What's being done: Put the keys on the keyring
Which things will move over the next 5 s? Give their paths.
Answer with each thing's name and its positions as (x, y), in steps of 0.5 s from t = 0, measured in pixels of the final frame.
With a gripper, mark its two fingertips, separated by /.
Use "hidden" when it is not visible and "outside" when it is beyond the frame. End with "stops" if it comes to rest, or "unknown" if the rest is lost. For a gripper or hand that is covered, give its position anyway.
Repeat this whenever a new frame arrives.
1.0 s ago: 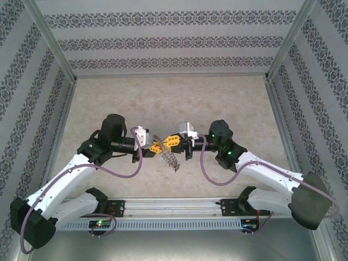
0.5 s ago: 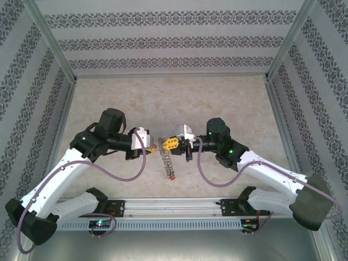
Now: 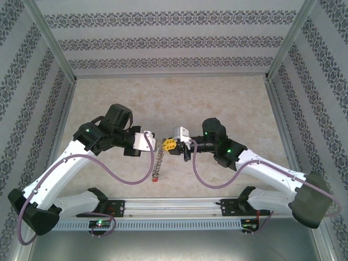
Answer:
metal keyring disc with tagged keys: (159, 161) (160, 158) (161, 150) (164, 127) (165, 116) (166, 122) (166, 132) (188, 138) (186, 142) (175, 144) (174, 144)
robot's left gripper: (153, 146)/(153, 146) (157, 140)/(157, 141) (156, 129)/(156, 129) (158, 106)/(157, 106) (158, 93)/(158, 93) (158, 96)/(158, 97) (160, 106)/(160, 107) (188, 118)/(188, 118) (173, 123)/(173, 124) (154, 134)/(155, 136) (140, 120)/(150, 134)
robot's right gripper: (163, 147)/(163, 147) (165, 144)/(165, 144) (168, 147)/(171, 140) (184, 137)/(196, 123) (206, 127)/(226, 118) (207, 127)/(227, 119) (207, 127)/(226, 120) (230, 117)/(251, 118) (227, 119)/(248, 121) (225, 128)/(246, 128) (228, 131)/(248, 131)

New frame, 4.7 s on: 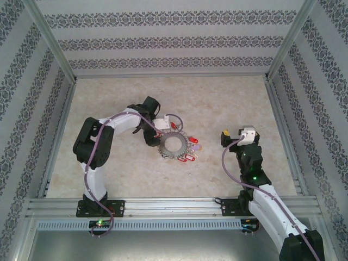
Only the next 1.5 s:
robot's left gripper: (154, 126)/(157, 142) (119, 122)/(136, 132) (106, 125)/(125, 127) (106, 123)/(124, 124)
robot's right gripper: (227, 130)/(247, 130) (225, 132)/(245, 132) (228, 124)/(247, 125) (228, 117)/(247, 119)

